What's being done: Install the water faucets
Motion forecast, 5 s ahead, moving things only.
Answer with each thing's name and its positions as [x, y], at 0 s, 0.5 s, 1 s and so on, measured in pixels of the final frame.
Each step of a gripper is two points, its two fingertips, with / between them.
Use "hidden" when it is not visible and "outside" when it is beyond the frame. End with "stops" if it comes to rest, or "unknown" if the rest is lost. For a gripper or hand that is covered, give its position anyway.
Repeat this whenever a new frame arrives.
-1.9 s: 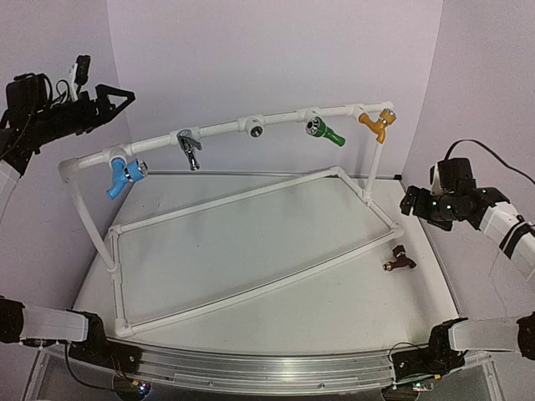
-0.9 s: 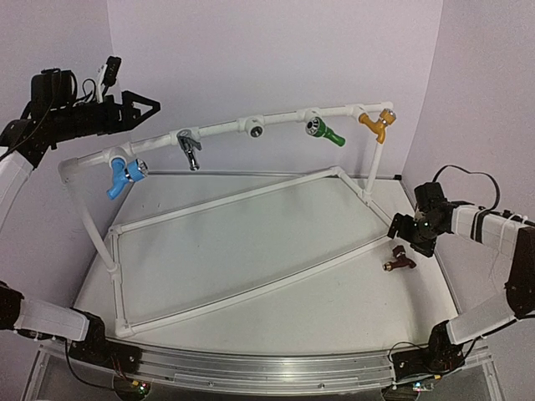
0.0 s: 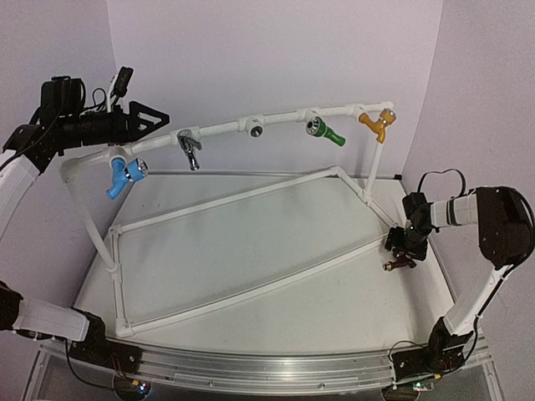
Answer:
brown faucet: [400, 260] [392, 260] [368, 231] [329, 201] [278, 150] [261, 126] [258, 124] [245, 118] [232, 106] [232, 110] [235, 114]
chrome faucet: [190, 148] [190, 148] [198, 149] [202, 150] stops
left gripper: [170, 121]/[169, 116] [174, 122]/[173, 117] [215, 129]/[214, 124] [234, 130]/[233, 126] [233, 92]/[232, 86] [249, 112]/[248, 107] [256, 125]/[256, 120] [245, 126]/[244, 121] [224, 117]/[223, 113] [221, 120]/[220, 116] [223, 124]/[222, 120]
right gripper: [387, 248]/[405, 256] [387, 251]/[397, 254] [367, 219]/[365, 212] [330, 185]/[324, 175] [282, 132]/[275, 120] [265, 113]/[259, 99] [261, 109]/[256, 95] [245, 122]/[236, 101] [250, 136]/[254, 117] [237, 162]/[245, 145] [245, 159]/[251, 132]

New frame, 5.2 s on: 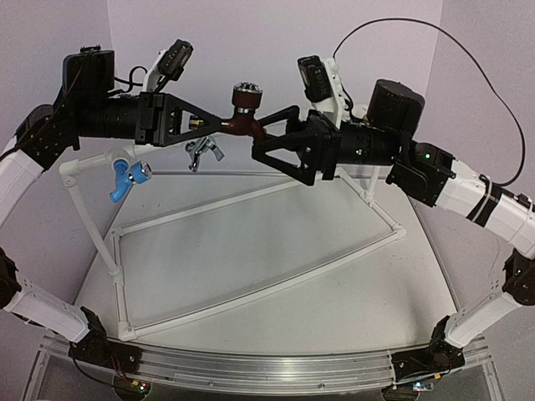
brown faucet: [236, 115] [238, 117] [238, 118] [264, 143] [275, 157] [276, 163] [274, 162] [270, 157] [265, 153] [263, 149] [263, 147]
chrome faucet: [202, 150] [202, 150] [202, 150] [202, 150] [202, 150] [202, 150] [202, 154] [202, 161] stops
left gripper: [223, 124]/[222, 120] [225, 126]/[224, 122] [226, 128]/[226, 124] [200, 107]/[199, 102] [196, 96]/[188, 82] [204, 109]/[191, 88] [213, 121]/[199, 99] [226, 127]/[209, 104] [226, 124]/[218, 115] stops
right gripper: [252, 154]/[258, 122] [232, 139]/[238, 124] [226, 130]/[229, 121] [251, 153]/[255, 147] [265, 166]/[270, 160] [270, 169]/[277, 161] [271, 165]/[278, 156] [269, 158]/[276, 149] [268, 154]/[273, 147] [267, 149]/[272, 142] [266, 147]/[271, 140]

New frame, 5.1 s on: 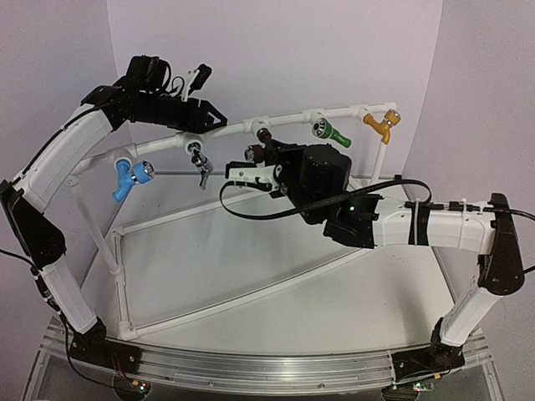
brown faucet: [262, 147] [264, 143] [267, 140] [271, 135] [273, 134] [275, 136] stops
right gripper: [266, 147]/[271, 140] [266, 146]/[272, 139] [264, 144]/[273, 138] [261, 139]/[272, 136] [260, 138]/[272, 137] [259, 139]/[273, 139] [259, 140]/[274, 141] [262, 139]/[279, 138] [268, 136]/[286, 134] [265, 136]/[281, 135] [262, 135]/[275, 136]

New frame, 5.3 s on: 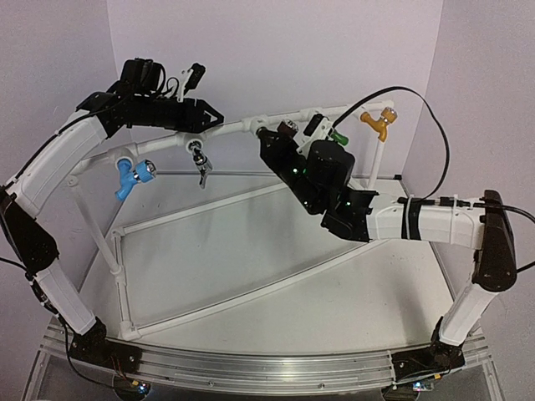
brown faucet: [276, 137] [277, 137] [276, 135] [264, 147] [243, 186] [251, 177] [262, 162] [260, 146] stops
left gripper: [224, 120]/[217, 114] [225, 121]/[218, 115] [224, 120]/[217, 115] [222, 122]/[215, 116] [223, 123]/[212, 113] [223, 126]/[209, 109] [223, 129]/[206, 106] [223, 126]/[206, 105] [222, 124]/[214, 115] stops
right gripper: [260, 134]/[272, 136] [253, 137]/[275, 137] [267, 138]/[279, 139] [257, 154]/[268, 149] [244, 187]/[251, 179] [254, 178]/[260, 169] [266, 162]/[271, 153] [264, 145]/[269, 137] stops

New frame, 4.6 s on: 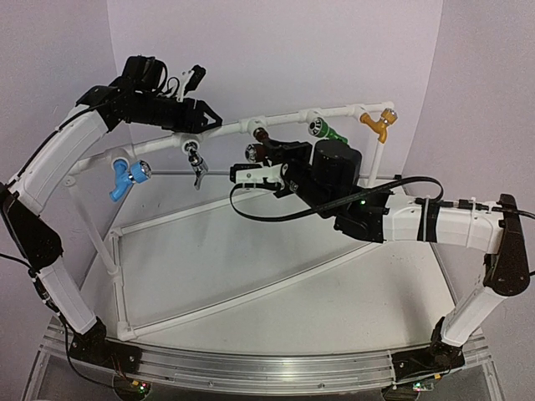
brown faucet: [260, 147] [261, 145] [262, 143] [263, 140] [266, 138] [267, 135] [270, 132] [271, 129] [274, 133] [277, 143] [278, 145]
right gripper: [264, 147]/[268, 140] [263, 146]/[269, 138] [263, 144]/[269, 137] [262, 143]/[269, 135] [257, 140]/[268, 135] [257, 137]/[268, 134] [260, 135]/[270, 133] [261, 128]/[269, 132] [264, 130]/[270, 135] [272, 135]/[278, 147] [285, 132]/[300, 148]

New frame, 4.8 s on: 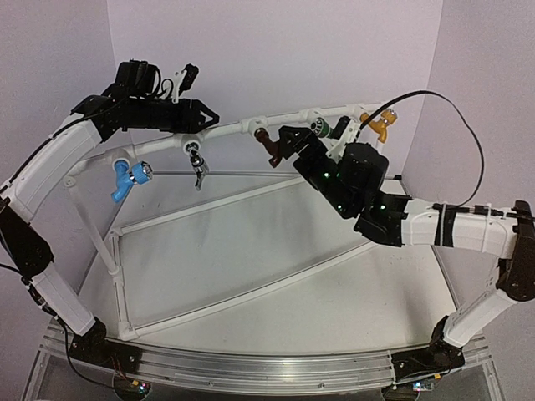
brown faucet: [278, 145] [278, 145] [278, 145] [278, 145] [278, 145] [278, 145] [276, 145] [272, 147] [267, 150] [258, 151] [257, 150]
right gripper: [280, 130]/[288, 156] [295, 135]/[324, 132] [300, 194]/[297, 148] [288, 200]/[275, 151] [274, 178]/[263, 146] [271, 165]/[265, 140] [267, 154]/[267, 135] [262, 153]/[266, 135] [257, 153]/[265, 134] [252, 145]/[267, 140] [255, 140]/[263, 145]

